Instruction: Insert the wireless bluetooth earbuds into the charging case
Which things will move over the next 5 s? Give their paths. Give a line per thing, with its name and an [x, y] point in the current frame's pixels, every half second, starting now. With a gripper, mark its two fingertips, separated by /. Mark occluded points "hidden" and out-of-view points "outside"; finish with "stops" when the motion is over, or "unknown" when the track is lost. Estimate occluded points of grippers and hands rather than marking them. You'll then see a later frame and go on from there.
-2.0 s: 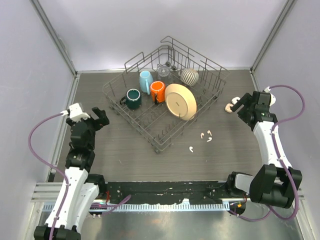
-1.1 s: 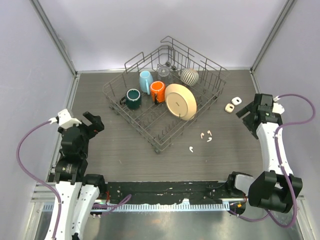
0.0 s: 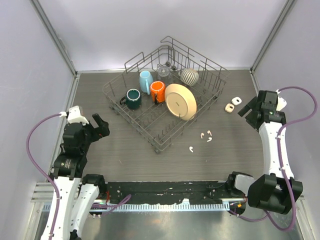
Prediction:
beige charging case: [230, 107] [230, 107] [230, 107] [230, 107] [230, 108] [231, 108] [230, 117] [225, 140] stops
robot's right gripper: [244, 117]/[258, 129] [238, 119]/[249, 130] [236, 106]/[245, 115] [229, 101]/[238, 108] [227, 106]/[236, 112] [227, 107]/[236, 113] [228, 116]/[235, 121] [223, 135]/[229, 144] [223, 131]/[232, 141] [222, 134]/[233, 141] [221, 137]/[231, 143]

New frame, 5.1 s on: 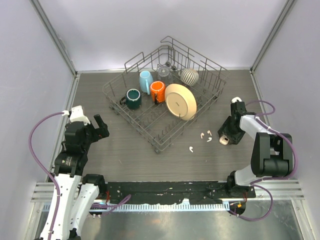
beige charging case: [224, 140] [224, 139] [222, 132] [220, 118] [208, 110] [196, 108] [191, 107] [189, 107] [188, 107] [187, 106] [172, 105]
robot's left gripper: [88, 131]/[106, 125] [85, 131]/[104, 124] [96, 121]/[111, 119] [113, 111]/[125, 109] [159, 117]/[174, 124] [176, 110]/[192, 119] [183, 107]/[196, 114] [189, 108]/[195, 111] [188, 106]/[195, 110] [191, 107]/[193, 107] [168, 103]/[171, 105]
robot's right gripper: [221, 137]/[231, 143] [221, 138]/[228, 143] [221, 127]/[226, 135] [222, 111]/[222, 120] [209, 100]/[209, 109] [196, 102]/[196, 112] [191, 101]/[190, 111] [190, 101]/[189, 111] [189, 102]/[188, 112] [188, 102]/[188, 111] [176, 104]/[181, 116]

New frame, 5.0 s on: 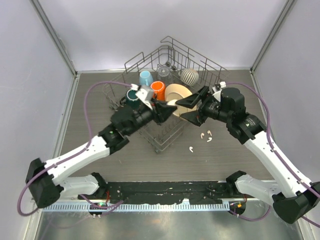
beige charging case: [173, 104] [167, 114] [169, 115] [169, 114] [169, 113] [169, 113] [169, 113] [169, 112] [169, 111] [167, 116] [160, 121]
robot's left gripper: [174, 104]/[177, 107] [168, 114]/[169, 117] [171, 114]/[172, 117] [171, 113]/[172, 116] [171, 113]/[172, 116] [169, 113]/[172, 119] [168, 111]/[170, 116] [170, 111]/[172, 117] [171, 112]/[172, 115] [169, 115]/[170, 119] [162, 121]/[163, 126]
robot's right gripper: [177, 103]/[181, 115] [174, 110]/[178, 121] [173, 108]/[174, 120] [170, 110]/[170, 120] [169, 110]/[169, 119] [169, 110]/[169, 119] [170, 110]/[169, 118] [170, 109]/[168, 118] [170, 108]/[169, 117] [169, 111]/[168, 120] [173, 107]/[178, 113]

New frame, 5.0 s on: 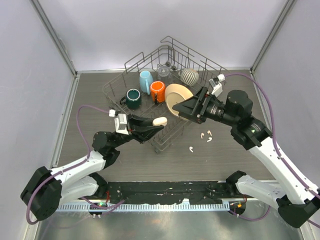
beige charging case: [159, 121] [160, 122] [160, 122] [160, 122] [161, 122] [160, 125] [155, 127] [149, 128] [146, 130] [143, 132] [140, 134]
robot's left gripper: [162, 121]/[163, 126] [161, 121]/[163, 126] [163, 121]/[164, 126] [163, 122]/[164, 126] [162, 121]/[164, 126] [163, 125]/[164, 130] [157, 129]/[159, 134] [151, 129]/[153, 134] [147, 130]/[149, 135] [143, 132]/[145, 138] [143, 133]/[145, 138]
robot's right gripper: [173, 107]/[179, 113] [170, 120]/[179, 122] [164, 123]/[174, 125] [163, 123]/[173, 125] [161, 122]/[171, 124] [160, 116]/[169, 119] [171, 106]/[182, 109] [205, 121]/[221, 126] [214, 130]/[227, 137] [211, 134]/[222, 139] [209, 139]/[217, 142]

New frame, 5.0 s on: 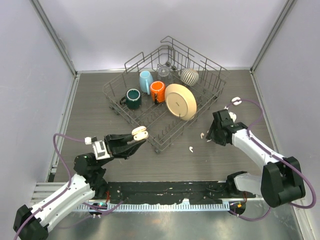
white earbud: [210, 140] [210, 140] [210, 140] [210, 143] [208, 145] stops
beige earbud: [209, 133] [209, 133] [209, 133] [209, 133] hidden hidden hidden hidden [211, 134] [213, 138] [216, 142]
robot's right gripper: [209, 139]/[217, 142] [209, 140]/[217, 143] [211, 140]/[214, 141] [210, 143]/[212, 144] [204, 150]/[209, 152] [212, 135]/[217, 136] [208, 132]/[217, 134] [207, 135]/[214, 136] [208, 132]/[214, 133] [211, 132]/[214, 133] [216, 141]/[219, 143]

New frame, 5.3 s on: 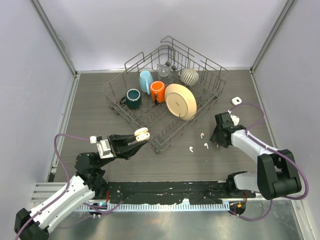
beige earbud: [218, 145] [217, 145] [215, 145] [215, 144] [214, 143] [212, 142] stops
robot's right gripper: [214, 141]/[221, 145] [213, 140]/[220, 142] [212, 141]/[218, 144] [213, 140]/[217, 142] [212, 141]/[217, 144] [209, 140]/[214, 143] [211, 142]/[217, 145] [211, 139]/[218, 142] [211, 137]/[217, 140] stops

